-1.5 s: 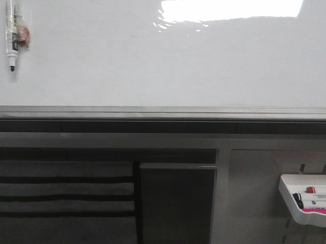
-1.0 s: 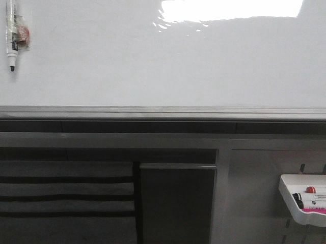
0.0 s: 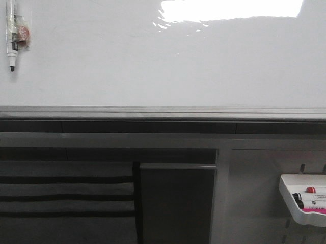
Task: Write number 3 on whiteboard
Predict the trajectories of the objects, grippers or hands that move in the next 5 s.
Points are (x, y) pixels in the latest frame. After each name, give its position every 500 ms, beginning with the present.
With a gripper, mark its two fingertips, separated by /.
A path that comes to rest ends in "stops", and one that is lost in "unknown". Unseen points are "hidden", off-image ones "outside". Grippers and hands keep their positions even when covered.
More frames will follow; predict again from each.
black-tipped white marker with taped red magnet: (14, 32) (14, 32) (14, 32) (14, 32) (14, 32) (14, 32) (14, 32) (34, 34) (69, 38) (102, 41) (126, 38)
left gripper: outside outside outside outside outside outside (24, 51)/(31, 28) (37, 57)/(41, 35) (58, 67)/(58, 47) (79, 75)/(75, 55) (101, 74)/(96, 48)
right gripper: outside outside outside outside outside outside outside outside outside (296, 17)/(292, 1) (203, 23)/(207, 4)

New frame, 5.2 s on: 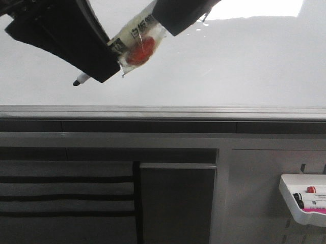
black-tipped white marker with taped red magnet: (135, 37) (136, 36) (137, 35) (153, 21) (204, 5) (245, 11) (234, 5) (217, 12) (207, 18) (201, 15) (195, 23)
left gripper: (110, 74)/(105, 46) (111, 73)/(106, 45) (112, 73)/(107, 44) (112, 72)/(106, 43) outside outside (17, 46)/(10, 37) (19, 61)/(12, 50) outside outside outside
right gripper: (164, 25)/(171, 5) (158, 26)/(164, 8) (152, 27)/(158, 11) (151, 25)/(156, 11) outside (268, 1)/(277, 4) outside (219, 10)/(230, 13) (215, 9)/(226, 12) (207, 9)/(218, 11) (200, 17)/(211, 18)

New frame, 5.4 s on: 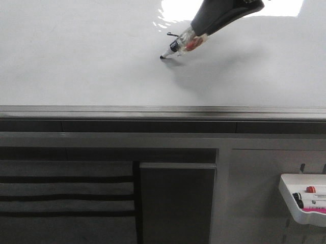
black-tipped white marker with taped red magnet: (190, 38) (180, 68) (193, 49) (207, 29) (187, 18) (133, 16) (130, 9) (130, 8) (116, 5) (68, 8) (32, 24)
left gripper: outside outside outside outside outside (39, 10)/(34, 2) (104, 50)/(104, 9) (102, 44)/(102, 10) (94, 33)/(93, 7) (61, 30)/(60, 12) (34, 47)/(37, 33)
right gripper: (195, 30)/(206, 32) (184, 60)/(195, 61) (203, 39)/(214, 41) (222, 19)/(234, 22) (207, 9)/(218, 8) (154, 11)/(163, 3) (153, 5)/(160, 0) (153, 5)/(160, 0) (153, 5)/(160, 0) outside outside

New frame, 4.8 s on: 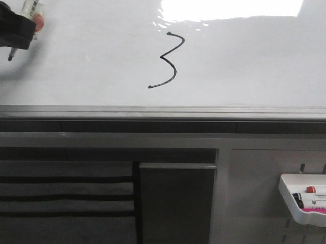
black-tipped white marker with taped red magnet: (29, 19) (35, 30) (34, 37) stops
left gripper: (31, 41)/(31, 26) (37, 56)/(46, 42) (48, 47)/(46, 26) outside outside outside outside outside outside outside outside

